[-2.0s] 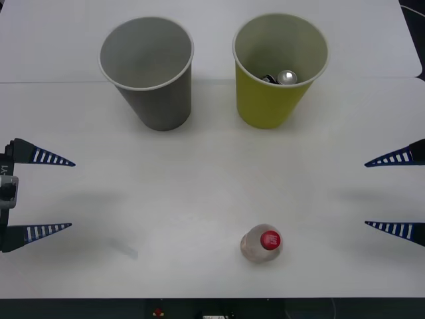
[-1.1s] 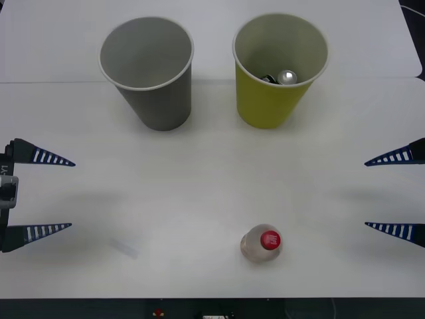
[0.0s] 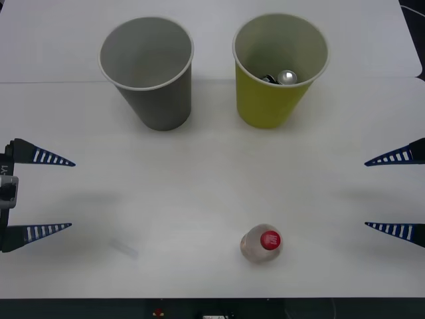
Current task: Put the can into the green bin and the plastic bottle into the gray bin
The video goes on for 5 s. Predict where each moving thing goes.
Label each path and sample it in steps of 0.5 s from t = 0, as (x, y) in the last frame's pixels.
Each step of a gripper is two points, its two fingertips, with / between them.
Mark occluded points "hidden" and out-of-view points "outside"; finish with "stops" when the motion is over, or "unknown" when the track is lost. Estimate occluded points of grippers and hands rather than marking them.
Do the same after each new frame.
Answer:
right gripper: (365, 164)/(365, 223) (363, 164)/(361, 222) (360, 172)/(357, 230) (360, 180)/(358, 238) (362, 192)/(359, 249) (346, 208)/(340, 265) (327, 213)/(321, 268) (309, 217)/(302, 271) (292, 219)/(285, 272) (277, 218)/(269, 270) (262, 216)/(254, 269)

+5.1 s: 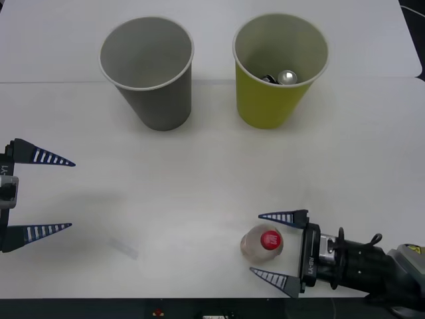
clear plastic bottle with red cap: (262, 244) (258, 240) (253, 236) (255, 233) (269, 225) (293, 217) (299, 197) (302, 174) (274, 121) (226, 75) (196, 22)
right gripper: (258, 216)/(250, 269) (246, 218)/(237, 258) (241, 223)/(234, 248) (245, 221)/(237, 243) (260, 211)/(252, 237) (286, 201)/(277, 229) (292, 180)/(283, 210) (296, 157)/(285, 190) (270, 106)/(257, 141) (226, 61)/(210, 97) (191, 7)/(173, 32)

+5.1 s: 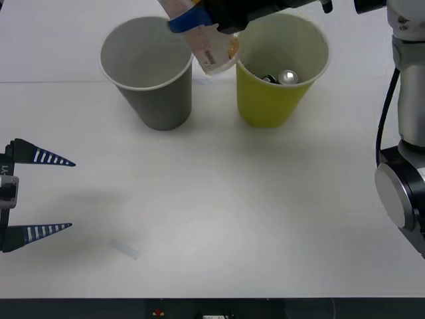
clear plastic bottle with red cap: (192, 15) (170, 6) (150, 3) (140, 10) (145, 48) (150, 78) (152, 87) (153, 86) (152, 86) stops
right gripper: (186, 0)/(168, 23) (164, 0)/(146, 9) (145, 0)/(127, 5) (136, 0)/(120, 14) (138, 0)/(114, 20) (139, 0)/(109, 19) (137, 0)/(106, 13) (145, 5)/(112, 11) (180, 32)/(149, 58) (215, 58)/(186, 105) (249, 96)/(225, 155)

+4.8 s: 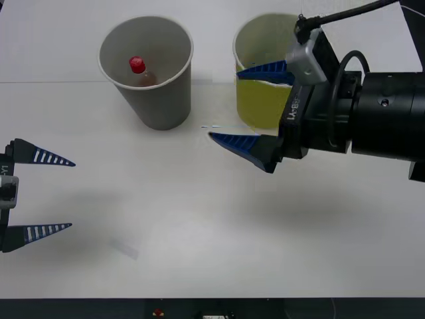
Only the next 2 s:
right gripper: (236, 74)/(209, 134) (270, 125)/(249, 183) (306, 159)/(291, 215) (341, 178)/(332, 236) (373, 188)/(367, 251)

